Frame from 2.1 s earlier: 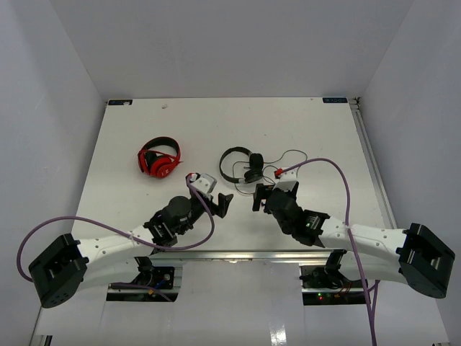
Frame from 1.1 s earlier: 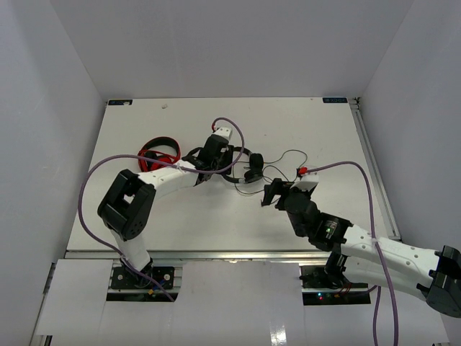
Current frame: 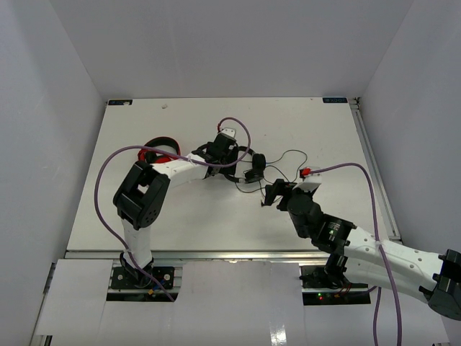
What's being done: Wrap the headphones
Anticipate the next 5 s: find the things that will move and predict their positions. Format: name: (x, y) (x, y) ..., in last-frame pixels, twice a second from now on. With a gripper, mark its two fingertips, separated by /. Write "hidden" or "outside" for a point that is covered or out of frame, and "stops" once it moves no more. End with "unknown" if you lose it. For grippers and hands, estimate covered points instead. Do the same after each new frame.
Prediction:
black wired headphones: (244, 165) (246, 165) (246, 156) (239, 135) (243, 147) (247, 158) (249, 168) (246, 172) (244, 175) (242, 170) (240, 157)
robot's left gripper: (215, 165)/(231, 168) (222, 166)/(232, 168) (227, 165)/(227, 165) (215, 125)/(216, 125) (226, 138)/(226, 138) (232, 145)/(232, 145) (239, 156)/(239, 156) (243, 163)/(243, 163) (247, 165)/(247, 165) (247, 157)/(247, 157) (241, 133)/(241, 133)
robot's right gripper: (267, 186)/(290, 187) (268, 185)/(291, 187) (268, 186)/(291, 187) (271, 188)/(293, 189) (263, 191)/(283, 187) (253, 203)/(269, 190) (245, 211)/(259, 195) (236, 222)/(246, 203) (231, 214)/(241, 193) (222, 206)/(230, 188) (237, 186)/(237, 186)

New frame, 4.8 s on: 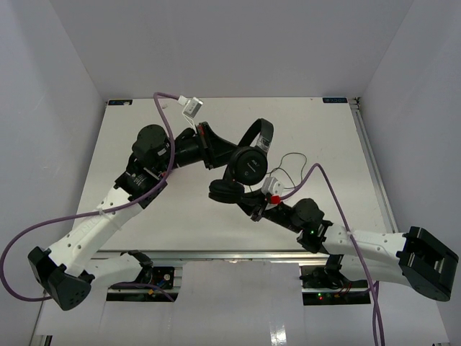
black wired headphones: (241, 164) (237, 143) (234, 193) (231, 192) (232, 180) (229, 171) (226, 166) (224, 166) (221, 163) (218, 161) (216, 159)
robot's left gripper: (247, 151)/(247, 151) (228, 118)/(229, 118) (233, 171)/(234, 171) (222, 179)/(222, 179) (209, 166)/(209, 167) (207, 168)/(208, 168) (198, 167)/(198, 167) (198, 171)/(198, 171) (198, 172)/(198, 172) (196, 170)/(196, 170) (194, 169)/(194, 169)
robot's right gripper: (229, 195)/(229, 195) (250, 179)/(250, 179) (261, 153)/(261, 153) (268, 141)/(268, 141) (271, 128)/(271, 128) (247, 145)/(247, 145) (228, 171)/(228, 171) (215, 192)/(215, 192) (220, 203)/(220, 203) (224, 201)/(224, 201) (213, 206)/(213, 206)

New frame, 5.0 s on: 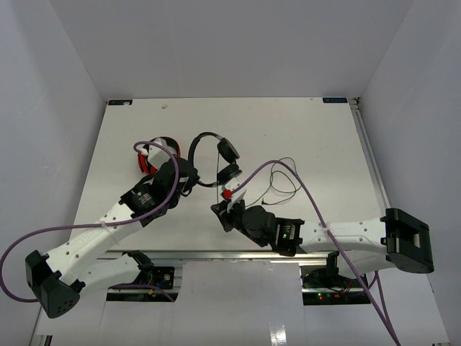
black wired headphones: (216, 159) (213, 158) (210, 157) (210, 163) (208, 164) (210, 167) (212, 169) (210, 167) (209, 168) (210, 169) (215, 173)
robot's left gripper: (194, 169)/(194, 169) (191, 170)/(191, 170) (190, 170)/(190, 170) (188, 171)/(188, 171) (188, 175)/(189, 175) (192, 179)/(192, 179) (197, 180)/(197, 180) (198, 180)/(198, 180) (195, 179)/(195, 179) (197, 180)/(197, 180) (200, 181)/(201, 181)
robot's right gripper: (211, 206)/(211, 206) (206, 207)/(206, 207) (194, 194)/(194, 194) (211, 209)/(211, 209) (221, 207)/(223, 206) (219, 208)/(224, 202) (218, 218)/(223, 212) (218, 220)/(225, 207) (212, 215)/(217, 200) (208, 215)/(213, 199) (210, 198)/(210, 198)

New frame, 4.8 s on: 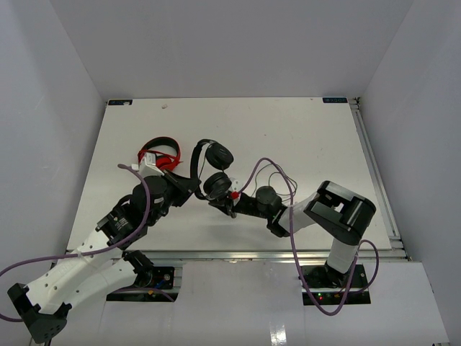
black wired headphones: (212, 170) (221, 178) (216, 179) (208, 167) (203, 158) (201, 155) (210, 173) (225, 184) (235, 186) (231, 184) (228, 186)
robot's left gripper: (199, 181)/(199, 181) (207, 184)/(207, 184) (204, 188)/(204, 187) (189, 176)/(190, 176) (182, 167)/(182, 167) (176, 162)/(176, 162) (182, 168)/(182, 168) (210, 185)/(210, 185) (205, 179)/(205, 179) (197, 178)/(198, 178) (192, 181)/(193, 181)
robot's right gripper: (208, 202)/(209, 200) (217, 189)/(217, 189) (232, 165)/(232, 165) (245, 178)/(245, 178) (244, 189)/(244, 188) (243, 194)/(243, 193) (244, 190)/(244, 190) (248, 151)/(248, 151) (252, 156)/(252, 156) (247, 166)/(247, 166) (229, 183)/(229, 183)

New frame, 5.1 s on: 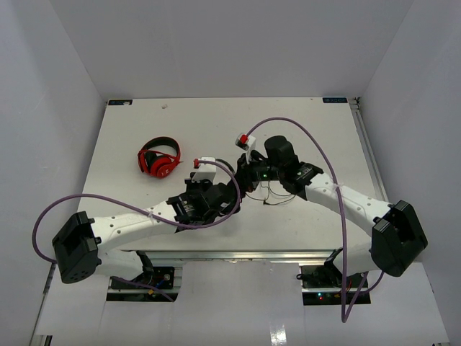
black wired headphones: (228, 186) (224, 186) (220, 185) (218, 183) (219, 178) (222, 174) (224, 173) (225, 171) (223, 171) (220, 172) (213, 161)
robot's left gripper: (192, 182)/(192, 182) (189, 185)/(190, 185) (190, 185)/(191, 185) (191, 186)/(192, 186) (193, 183)/(193, 183) (197, 183)/(198, 183) (199, 183)/(200, 183) (203, 182)/(203, 182) (202, 182)/(202, 182) (199, 184)/(199, 184) (189, 175)/(189, 174)
robot's right gripper: (227, 185)/(227, 185) (218, 200)/(218, 200) (214, 202)/(214, 202) (209, 210)/(210, 209) (213, 213)/(213, 212) (219, 214)/(220, 213) (221, 211)/(222, 210) (217, 210)/(220, 206) (222, 213)/(224, 208) (230, 203)/(230, 203) (241, 207)/(241, 207)

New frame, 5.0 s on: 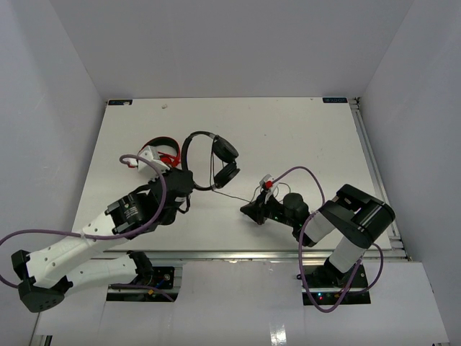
black wired headphones: (212, 161) (209, 156) (206, 155) (202, 152) (201, 149) (219, 168) (230, 197) (229, 191) (226, 192) stops
robot's left gripper: (189, 172)/(190, 172) (183, 165)/(183, 164) (178, 166)/(179, 166) (172, 161)/(172, 161) (169, 158)/(169, 157) (190, 169)/(191, 169) (205, 191)/(206, 191) (202, 183)/(203, 183) (193, 186)/(193, 186) stops
robot's right gripper: (240, 207)/(240, 207) (243, 208)/(243, 208) (244, 207)/(244, 207) (246, 207)/(246, 207) (247, 209)/(247, 209) (249, 204)/(249, 204) (262, 165)/(262, 165) (259, 151)/(259, 151) (242, 166)/(242, 166) (232, 193)/(232, 193) (226, 200)/(227, 199)

